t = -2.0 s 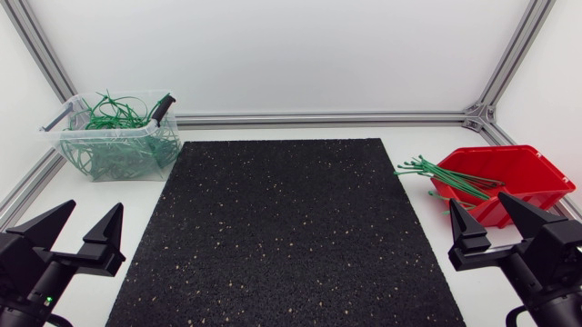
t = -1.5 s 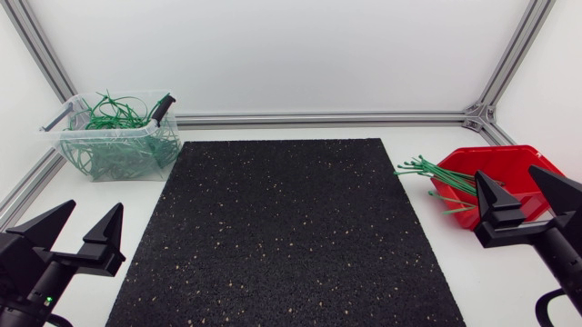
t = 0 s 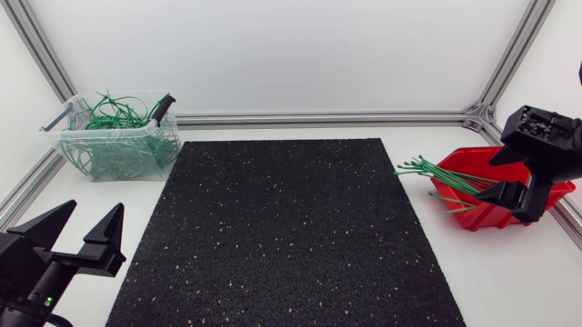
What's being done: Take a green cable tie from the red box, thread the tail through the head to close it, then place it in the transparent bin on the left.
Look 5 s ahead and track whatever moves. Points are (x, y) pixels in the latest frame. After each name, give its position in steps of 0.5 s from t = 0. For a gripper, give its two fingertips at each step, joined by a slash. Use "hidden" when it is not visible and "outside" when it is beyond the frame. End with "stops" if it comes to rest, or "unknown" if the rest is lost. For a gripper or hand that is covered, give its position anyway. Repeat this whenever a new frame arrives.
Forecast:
green cable tie: (486, 203) (486, 203) (486, 203) (486, 203) (484, 198) (484, 185) (484, 165) (462, 177) (420, 211) (371, 228) (325, 226)
robot's right gripper: (471, 200)/(487, 164) (463, 232)/(464, 196) (453, 227)/(452, 209) (450, 222)/(450, 212) (452, 211)/(452, 210) (460, 173)/(460, 173) (470, 130)/(470, 130) (465, 100)/(465, 100) (398, 160)/(398, 160) (360, 164)/(360, 164) (325, 155)/(325, 155)

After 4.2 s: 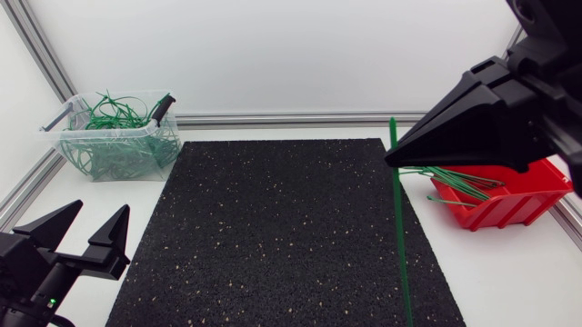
green cable tie: (399, 229) (353, 227) (306, 226) (270, 228) (273, 246) (277, 261) (284, 269) (290, 276) stops
robot's right gripper: (380, 165)/(380, 165) (348, 158)/(348, 158) (305, 159)/(305, 159) (245, 146)/(245, 146) (254, 181)/(254, 181) (297, 197)/(298, 197) (313, 212)/(318, 213) (333, 206)/(345, 202) (314, 223)/(322, 191) (308, 267)/(292, 228) (300, 291)/(275, 259)

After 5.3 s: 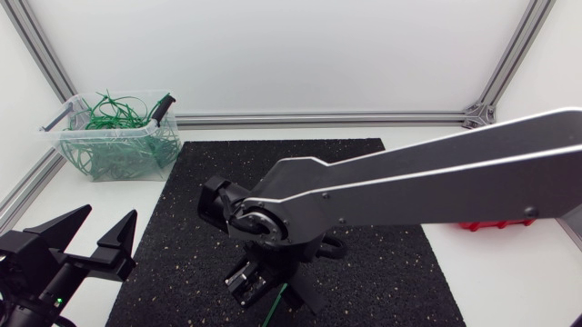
green cable tie: (290, 276) (290, 276) (293, 277) (298, 276) (291, 255) (292, 235) (293, 216) (292, 193) (285, 177) (282, 183) (280, 181)
robot's left gripper: (93, 207)/(141, 213) (95, 208)/(143, 214) (96, 209)/(143, 215) (97, 209)/(144, 215) (97, 209)/(144, 215) (110, 211)/(154, 218) (117, 184)/(150, 180) (156, 162)/(181, 148) (192, 145)/(215, 123) (224, 140)/(250, 120) (230, 131)/(246, 118)
robot's right gripper: (289, 296)/(268, 270) (291, 297)/(276, 277) (291, 294)/(284, 286) (290, 291)/(289, 291) (272, 258)/(272, 257) (275, 237)/(275, 236) (280, 220)/(280, 219) (277, 190)/(278, 189) (271, 169)/(271, 168) (267, 173)/(267, 172) (265, 174)/(266, 173)

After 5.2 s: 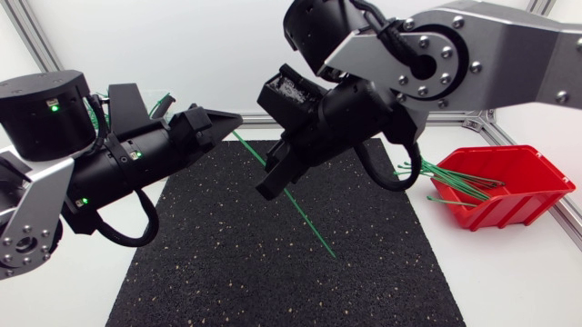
green cable tie: (279, 181) (281, 179) (283, 182) (269, 213) (277, 246) (298, 264) (308, 268) (309, 267) (310, 261) (306, 242) (301, 233)
robot's left gripper: (232, 129)/(243, 119) (236, 127)/(237, 126) (237, 127)/(237, 127) (245, 149)/(245, 149) (273, 184)/(273, 184) (303, 209)/(303, 209) (315, 213)/(315, 213) (315, 210)/(315, 210) (312, 189)/(319, 194) (308, 169)/(318, 174) (299, 165)/(308, 170)
robot's right gripper: (265, 172)/(265, 171) (265, 169)/(266, 168) (261, 173)/(267, 166) (285, 184)/(304, 157) (307, 241)/(312, 202) (305, 264)/(303, 232) (300, 259)/(298, 246) (300, 257)/(300, 256) (300, 252)/(300, 252) (299, 229)/(299, 229) (292, 219)/(292, 219)

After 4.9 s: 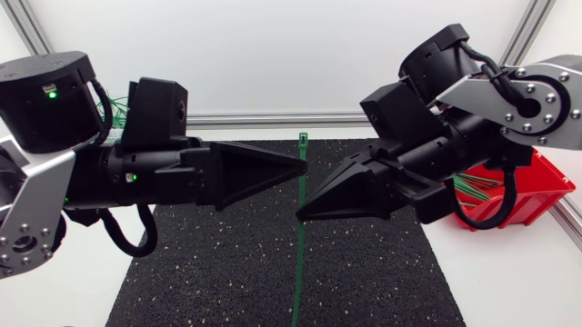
green cable tie: (301, 233) (299, 236) (299, 236) (298, 236) (298, 236) (297, 236) (296, 237) (285, 231) (259, 225) (241, 222) (234, 218)
robot's left gripper: (299, 165)/(309, 170) (302, 167)/(309, 171) (305, 169)/(307, 170) (304, 167)/(305, 167) (300, 163)/(302, 163) (301, 159)/(303, 159) (303, 162)/(303, 162) (293, 160)/(293, 160) (260, 136)/(260, 136) (239, 135)/(239, 135) (237, 127)/(237, 127)
robot's right gripper: (293, 218)/(293, 218) (291, 220)/(291, 220) (291, 220)/(291, 220) (290, 219)/(290, 219) (290, 218)/(290, 218) (289, 220)/(289, 220) (288, 220)/(288, 220) (288, 223)/(288, 218) (297, 239)/(308, 206) (316, 245)/(328, 200) (311, 202)/(331, 152)

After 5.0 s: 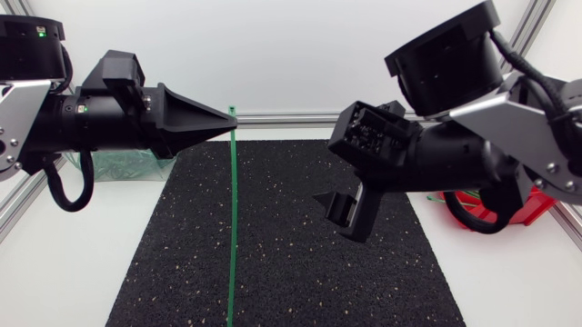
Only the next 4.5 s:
green cable tie: (234, 218) (239, 215) (241, 220) (241, 224) (242, 226) (244, 227) (246, 228) (246, 223) (246, 219) (246, 216)
robot's left gripper: (237, 127)/(237, 127) (246, 116)/(246, 115) (252, 131)/(252, 131) (253, 137)/(253, 137) (256, 139)/(256, 139) (260, 140)/(260, 140) (262, 143)/(262, 143) (251, 117)/(251, 117) (251, 120)/(251, 120) (251, 124)/(251, 124)
robot's right gripper: (311, 202)/(331, 152) (298, 178)/(301, 124) (280, 192)/(261, 155) (262, 230)/(229, 216) (246, 263)/(213, 263) (251, 279)/(220, 281) (243, 285)/(217, 289) (243, 293)/(219, 297) (246, 287)/(228, 288) (240, 281)/(232, 281)

